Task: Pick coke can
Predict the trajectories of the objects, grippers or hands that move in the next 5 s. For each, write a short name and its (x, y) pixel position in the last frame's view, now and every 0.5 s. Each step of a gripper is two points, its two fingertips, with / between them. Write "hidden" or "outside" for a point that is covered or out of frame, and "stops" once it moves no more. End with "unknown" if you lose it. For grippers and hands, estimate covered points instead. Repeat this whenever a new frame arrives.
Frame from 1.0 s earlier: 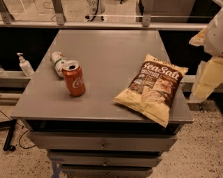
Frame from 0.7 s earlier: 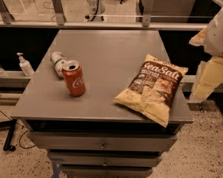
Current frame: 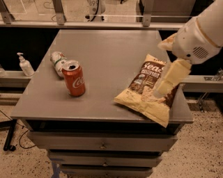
red coke can: (74, 79) (74, 79) (74, 79) (74, 79) (74, 79) (74, 79) (74, 79) (71, 80) (69, 82) (81, 69) (94, 56)
robot gripper: (156, 95)/(159, 46) (122, 90)/(129, 47) (94, 88)/(106, 47) (91, 88)/(103, 46) (84, 90)/(97, 49) (76, 92)/(90, 54) (69, 90)/(83, 58) (64, 84)/(75, 65) (61, 84)/(71, 69) (74, 71)/(84, 56) (87, 58)/(97, 42)

